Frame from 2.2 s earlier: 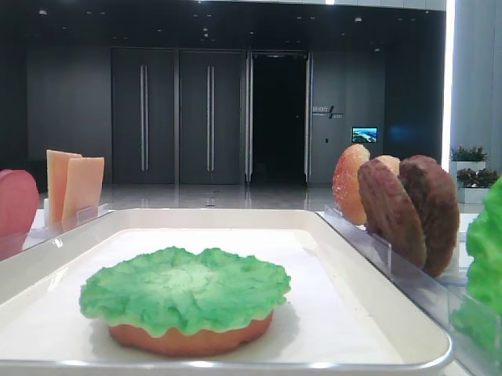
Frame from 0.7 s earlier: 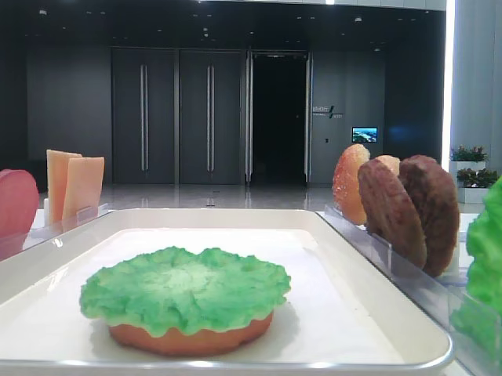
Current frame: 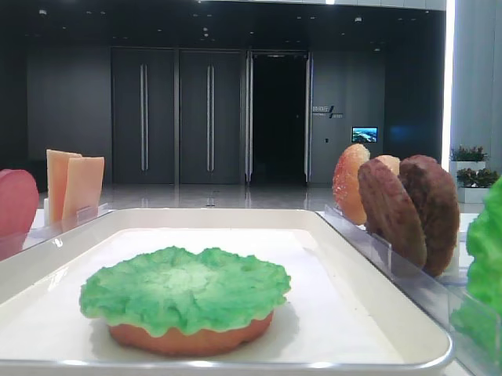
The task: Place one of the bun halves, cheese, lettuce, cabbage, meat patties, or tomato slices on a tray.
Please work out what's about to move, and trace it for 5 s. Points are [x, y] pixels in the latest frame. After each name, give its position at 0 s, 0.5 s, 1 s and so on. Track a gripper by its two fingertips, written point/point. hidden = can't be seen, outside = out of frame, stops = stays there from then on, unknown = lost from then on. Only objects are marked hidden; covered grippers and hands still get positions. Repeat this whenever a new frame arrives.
black robot gripper: outside outside outside outside outside outside [17, 131]/[0, 131] [33, 128]/[0, 128] [41, 150]/[0, 150] [48, 183]/[0, 183] [33, 193]/[0, 193]

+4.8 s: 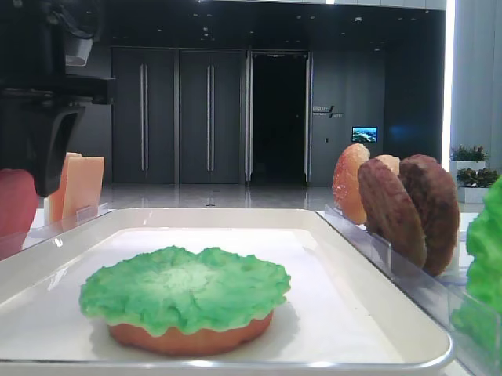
red tomato slice: [13, 215] [13, 214] [43, 188] [73, 162] [109, 139] [162, 128] [184, 162] [204, 211] [207, 228] [196, 236] [183, 249]
black robot gripper: [45, 194]/[0, 194] [16, 191]/[1, 191] [46, 158]/[21, 156] [76, 125]/[41, 122] [109, 97]/[68, 95] [154, 87]/[117, 93] [174, 120]/[139, 129] [195, 165]/[160, 173] [198, 181]/[163, 188] [199, 182]/[148, 204] [177, 171]/[112, 207]

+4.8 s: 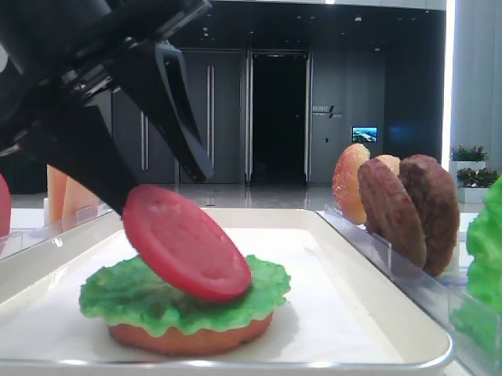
red tomato slice: [187, 243] [179, 257] [172, 270] [166, 281] stops
black robot gripper: [203, 179]/[135, 220] [149, 162]/[87, 193] [95, 145]/[39, 166] [52, 132]/[0, 145] outside outside outside outside outside outside outside

